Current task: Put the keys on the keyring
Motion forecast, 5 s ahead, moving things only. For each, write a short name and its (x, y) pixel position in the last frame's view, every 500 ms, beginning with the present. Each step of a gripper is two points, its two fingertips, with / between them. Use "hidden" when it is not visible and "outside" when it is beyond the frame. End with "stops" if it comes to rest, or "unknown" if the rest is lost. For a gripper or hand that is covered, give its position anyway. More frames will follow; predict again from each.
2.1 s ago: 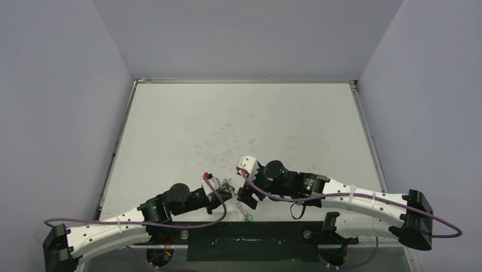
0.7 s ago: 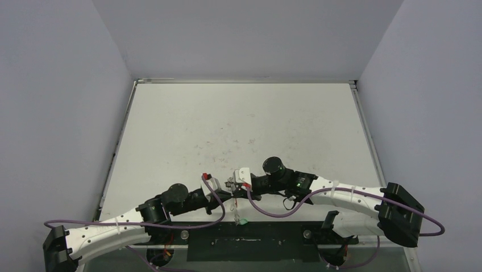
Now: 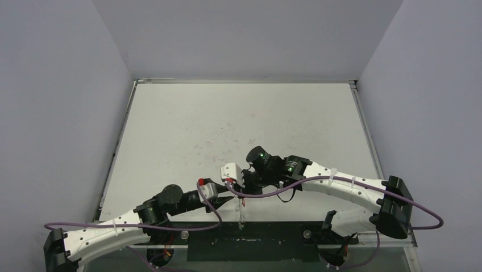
key with green tag: (241, 226) (246, 228) (244, 227) (243, 227) (244, 227) (245, 226) (246, 227) (248, 224) (255, 224) (255, 223) (249, 225)
robot's right gripper: (238, 196)/(238, 196) (239, 198)/(239, 198) (238, 199)/(238, 199) (237, 199)/(237, 191) (242, 195)/(242, 184) (238, 195)/(237, 188) (239, 195)/(239, 192) stops

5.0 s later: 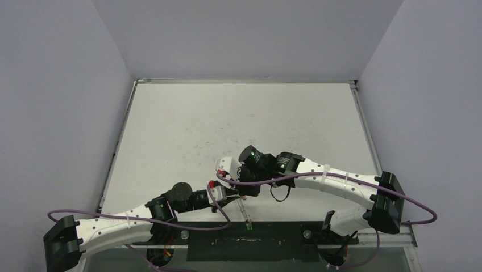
key with green tag: (249, 225) (250, 223) (252, 220) (254, 217) (251, 217) (241, 222) (233, 223) (233, 222) (237, 222) (241, 222) (243, 223)
robot's right gripper: (239, 194)/(239, 194) (239, 194)/(239, 194) (241, 193)/(242, 183) (239, 196)/(238, 188) (237, 192)/(236, 191) (238, 192)/(238, 192) (237, 192)/(237, 192) (238, 193)/(238, 193) (237, 195)/(237, 195) (237, 192)/(238, 184) (239, 195)/(239, 187)

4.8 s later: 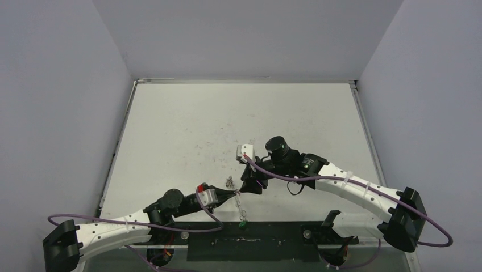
key with green tag: (242, 222) (244, 223) (245, 224) (247, 224) (250, 222) (248, 226) (243, 224) (245, 223) (255, 220) (251, 221) (249, 223)
robot's right gripper: (239, 190)/(240, 181) (237, 196)/(237, 190) (237, 192)/(237, 192) (239, 192)/(239, 192) (238, 193)/(238, 193) (239, 194)/(239, 194) (238, 193)/(238, 193) (238, 194)/(238, 194) (238, 194)/(238, 194) (241, 189)/(243, 180) (238, 193)/(238, 189)

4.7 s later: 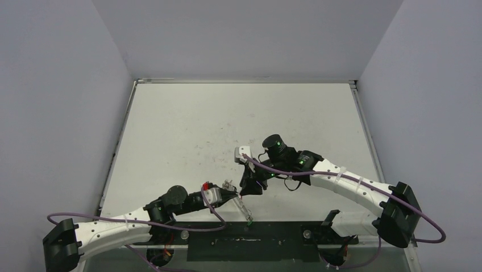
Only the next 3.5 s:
large metal keyring plate: (240, 202) (239, 202) (238, 202) (237, 203) (238, 200) (240, 193) (249, 185) (252, 183)
key with green tag: (249, 222) (248, 223) (247, 223) (245, 225) (243, 223) (247, 210) (264, 203) (270, 201)
key with black tag: (227, 185) (229, 185) (229, 185) (231, 186) (235, 185) (231, 185) (236, 169) (238, 164)
robot's left gripper: (238, 194)/(238, 194) (238, 194)/(238, 194) (238, 194)/(238, 194) (238, 195)/(238, 195) (238, 194)/(238, 194) (244, 179)/(244, 179) (222, 136)/(239, 147) (161, 144)/(183, 142)
robot's right gripper: (240, 193)/(239, 187) (239, 193)/(238, 192) (240, 194)/(240, 194) (239, 197)/(239, 193) (242, 190)/(244, 184) (253, 177)/(261, 165) (273, 157)/(291, 149) (303, 142)/(325, 144)

